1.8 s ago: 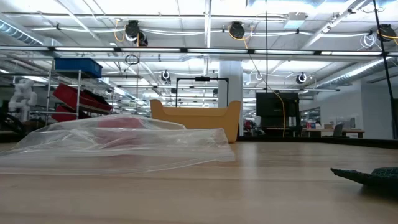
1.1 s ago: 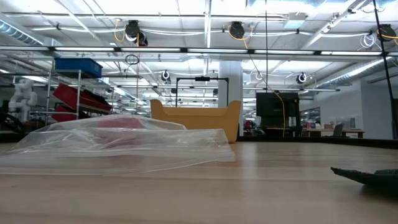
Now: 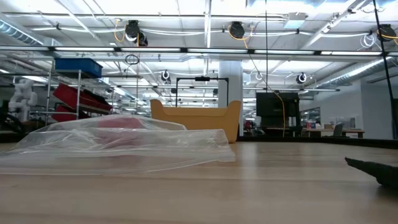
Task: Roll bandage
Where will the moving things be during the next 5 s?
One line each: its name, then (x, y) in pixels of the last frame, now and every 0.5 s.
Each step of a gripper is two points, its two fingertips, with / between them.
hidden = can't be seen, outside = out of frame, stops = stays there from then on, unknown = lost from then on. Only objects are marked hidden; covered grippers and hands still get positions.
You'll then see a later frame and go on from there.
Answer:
dark green bandage: (381, 172) (381, 172) (381, 172) (381, 172) (381, 172) (381, 172) (381, 172) (381, 159) (381, 135) (382, 111) (348, 94)

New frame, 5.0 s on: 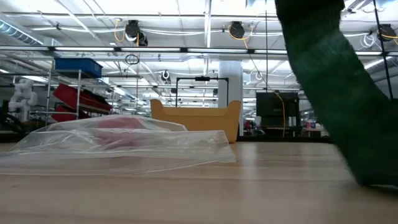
dark green bandage: (345, 93) (345, 53) (329, 32) (279, 38) (251, 45) (240, 53) hidden hidden (103, 2) hidden hidden

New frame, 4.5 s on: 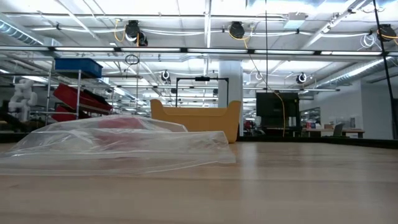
dark green bandage: hidden hidden hidden (99, 9) (98, 9) (96, 9) (121, 8) (130, 8) (102, 10) (82, 10) (75, 7)

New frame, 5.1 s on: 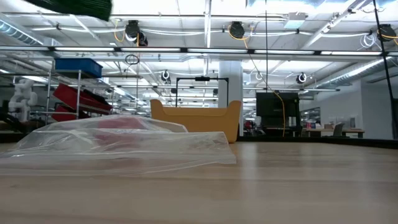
dark green bandage: (75, 7) (101, 7) (127, 6) (142, 4) (121, 4) (124, 3) (139, 4) (130, 4) (134, 2) (137, 1) (113, 4)

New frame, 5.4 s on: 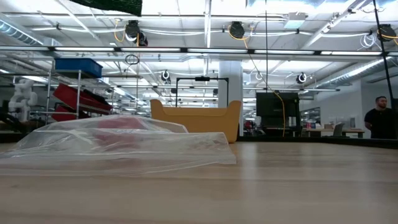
dark green bandage: (113, 6) (116, 10) (109, 9) (104, 7) (110, 3) (116, 2) hidden (103, 1) hidden hidden hidden
robot's right gripper: outside outside outside outside (183, 24)/outside (164, 35)/outside outside outside outside outside outside

